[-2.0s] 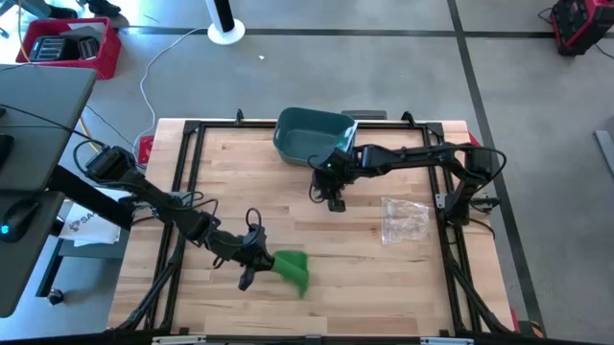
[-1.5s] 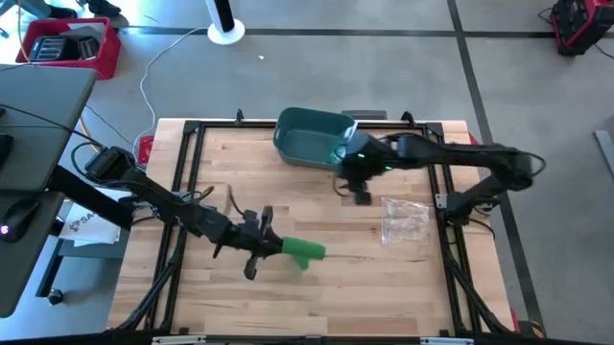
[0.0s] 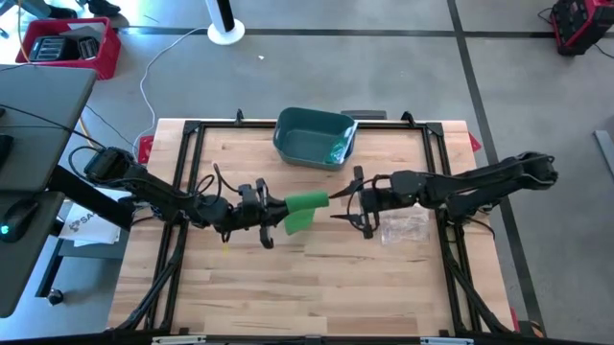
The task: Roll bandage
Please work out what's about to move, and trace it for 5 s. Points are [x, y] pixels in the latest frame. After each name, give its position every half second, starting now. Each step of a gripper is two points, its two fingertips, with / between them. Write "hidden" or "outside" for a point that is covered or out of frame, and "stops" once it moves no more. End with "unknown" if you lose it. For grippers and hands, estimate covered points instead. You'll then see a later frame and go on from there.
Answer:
green bandage: [304, 208] [305, 211] [307, 210] [305, 210] [305, 215] [304, 220] [309, 218] [311, 212] [320, 208] [323, 209] [326, 208]
robot's left gripper: [298, 204]/[298, 205] [299, 208]/[299, 208] [299, 205]/[299, 209] [298, 203]/[299, 210] [298, 205]/[298, 212] [283, 197]/[283, 204] [291, 198]/[293, 211] [299, 192]/[302, 207] [315, 186]/[315, 186] [321, 192]/[321, 192] [320, 208]/[320, 208]
robot's right gripper: [330, 215]/[328, 198] [328, 222]/[324, 206] [325, 209]/[324, 205] [322, 219]/[319, 207] [321, 213]/[321, 212] [324, 221]/[323, 221] [332, 212]/[332, 211] [332, 212]/[332, 211] [337, 220]/[336, 220] [344, 216]/[344, 215] [344, 203]/[344, 203]

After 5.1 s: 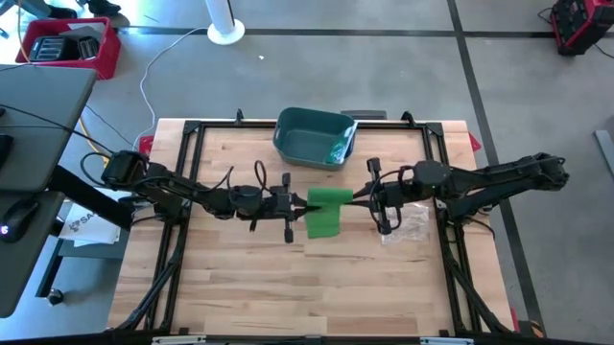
green bandage: [326, 208] [330, 210] [333, 212] [337, 214] [334, 223] [332, 231] [326, 231] [317, 216] [307, 201] [310, 196] [313, 198]
robot's left gripper: [320, 206]/[320, 207] [313, 204]/[313, 213] [307, 202]/[309, 213] [319, 204]/[322, 214] [323, 205]/[324, 212] [321, 225]/[321, 226] [315, 219]/[315, 219] [295, 184]/[295, 184] [290, 180]/[291, 181] stops
robot's right gripper: [344, 201]/[344, 201] [345, 204]/[345, 204] [352, 210]/[352, 209] [353, 213]/[353, 213] [352, 210]/[352, 210] [364, 221]/[360, 210] [373, 233]/[367, 222] [339, 238]/[334, 228] [310, 221]/[305, 213] [323, 222]/[323, 222] [341, 230]/[341, 230]

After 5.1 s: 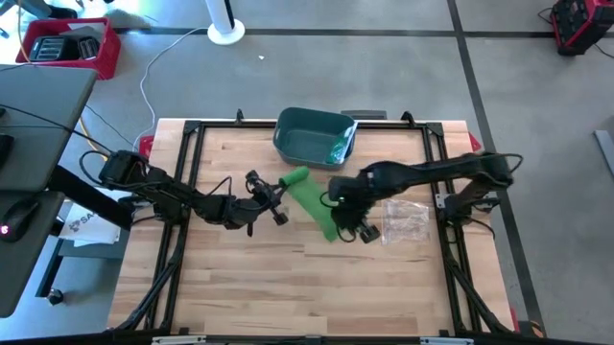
green bandage: [313, 198] [317, 199] [317, 199] [318, 202] [323, 207] [326, 201] [327, 194] [325, 198] [326, 203] [332, 195] [341, 192]
robot's left gripper: [287, 182]/[288, 183] [300, 208]/[300, 209] [299, 208]/[299, 209] [293, 187]/[293, 188] [295, 181]/[295, 182] [304, 192]/[305, 193] [314, 208]/[314, 208] [311, 191]/[311, 192] [306, 178]/[306, 179] [314, 191]/[314, 192] [329, 216]/[329, 216]
robot's right gripper: [343, 230]/[343, 230] [338, 185]/[338, 185] [335, 181]/[335, 181] [350, 238]/[350, 238] [354, 254]/[354, 254] [345, 206]/[345, 206] [344, 169]/[344, 169] [344, 221]/[344, 221] [346, 254]/[346, 254] [340, 185]/[340, 185] [349, 155]/[349, 155]

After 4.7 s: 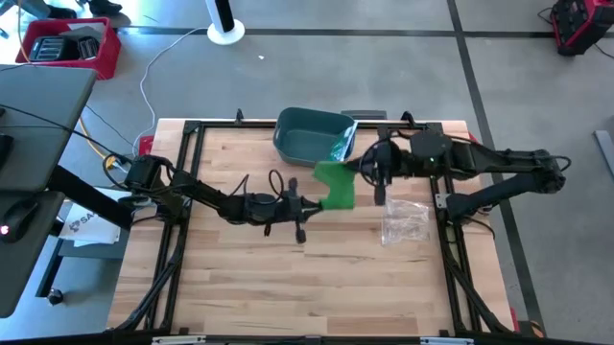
green bandage: [337, 189] [344, 195] [344, 202] [344, 210] [343, 217] [339, 217] [335, 218] [328, 216] [323, 214] stops
robot's left gripper: [325, 206]/[325, 206] [329, 219]/[329, 220] [328, 225]/[328, 226] [328, 235]/[328, 235] [328, 235]/[328, 235] [328, 235]/[328, 235] [328, 228]/[328, 228] [312, 217]/[312, 218] stops
robot's right gripper: [344, 166]/[344, 166] [353, 158]/[353, 158] [356, 169]/[356, 169] [360, 157]/[360, 157] [347, 181]/[347, 179] [349, 187]/[350, 176] [366, 208]/[362, 195] [354, 227]/[351, 212] [346, 229]/[346, 213] [342, 230]/[342, 214] [337, 222]/[337, 212]

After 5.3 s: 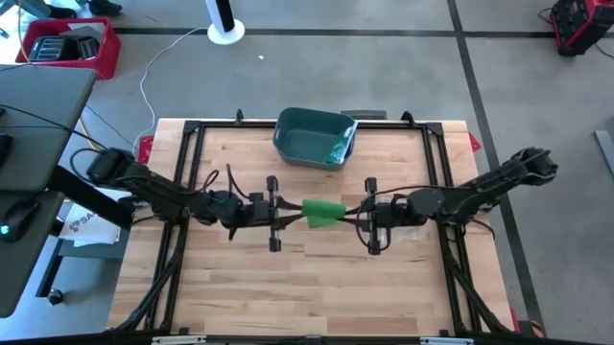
green bandage: [323, 212] [335, 202] [338, 202] [338, 205] [338, 204] [338, 205] [338, 208] [333, 213] [330, 216] stops
robot's left gripper: [309, 209]/[310, 213] [306, 205]/[307, 213] [313, 191]/[315, 210] [341, 198]/[340, 218] [349, 202]/[349, 206] [350, 206]/[350, 206] [349, 220]/[349, 220] [348, 230]/[348, 230] [342, 231]/[342, 235] [312, 223]/[312, 229] [306, 214]/[308, 220]
robot's right gripper: [336, 217]/[336, 216] [353, 206]/[353, 205] [354, 206]/[354, 206] [354, 208]/[354, 208] [354, 209]/[354, 209] [354, 208]/[354, 208] [352, 205]/[352, 204] [341, 211]/[341, 210] [342, 208]/[342, 208] [342, 211]/[342, 210] [345, 215]/[345, 214]

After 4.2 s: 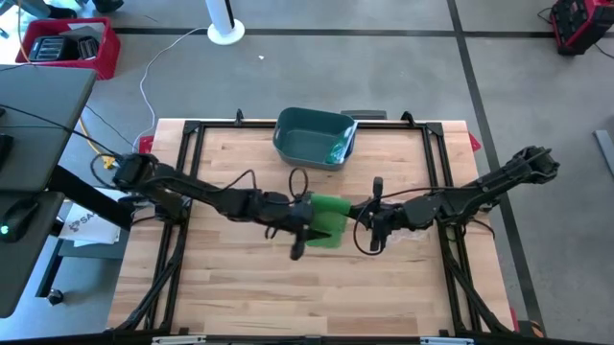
green bandage: [329, 217] [331, 218] [333, 220] [335, 221] [336, 219] [330, 217] [322, 227] [296, 209] [283, 208] stops
robot's left gripper: [332, 231]/[332, 236] [311, 221]/[312, 227] [309, 215]/[311, 223] [322, 218]/[323, 227] [326, 222]/[326, 224] [322, 216]/[322, 217] [315, 233]/[315, 234] [284, 204]/[284, 205] [266, 200]/[267, 201] stops
robot's right gripper: [342, 211]/[342, 211] [342, 213]/[342, 213] [349, 221]/[349, 221] [350, 223]/[350, 222] [350, 223]/[349, 223] [352, 221]/[351, 208] [360, 228]/[358, 214] [341, 230]/[338, 217] [311, 222]/[306, 213] [305, 223]/[299, 215] [290, 223]/[284, 215]

